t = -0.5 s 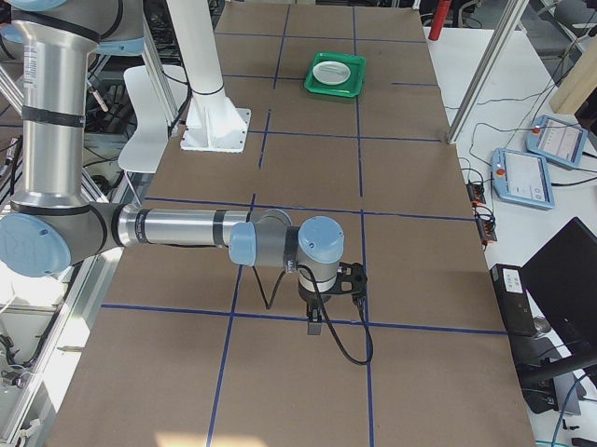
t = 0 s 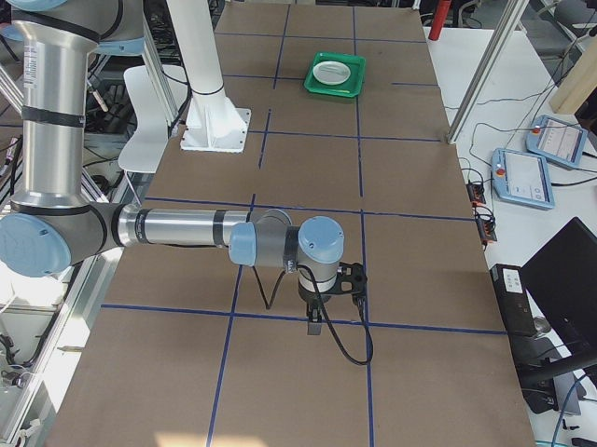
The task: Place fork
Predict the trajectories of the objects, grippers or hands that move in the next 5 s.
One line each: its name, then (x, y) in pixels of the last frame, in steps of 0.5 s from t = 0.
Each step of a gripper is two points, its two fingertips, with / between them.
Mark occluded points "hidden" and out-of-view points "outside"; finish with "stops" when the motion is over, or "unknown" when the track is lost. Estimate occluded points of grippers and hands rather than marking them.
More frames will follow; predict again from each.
pale plastic fork: (334, 72) (334, 72) (334, 72) (334, 72) (334, 72) (334, 72) (334, 72) (334, 72) (336, 68) (339, 63) (341, 59)
right gripper: outside outside outside (339, 33)/(339, 30) (333, 56)/(333, 53) (329, 70)/(329, 68) (328, 72)/(328, 69) (328, 73)/(328, 70) (329, 70)/(329, 68) (331, 65)/(331, 63) (333, 61)/(333, 59)

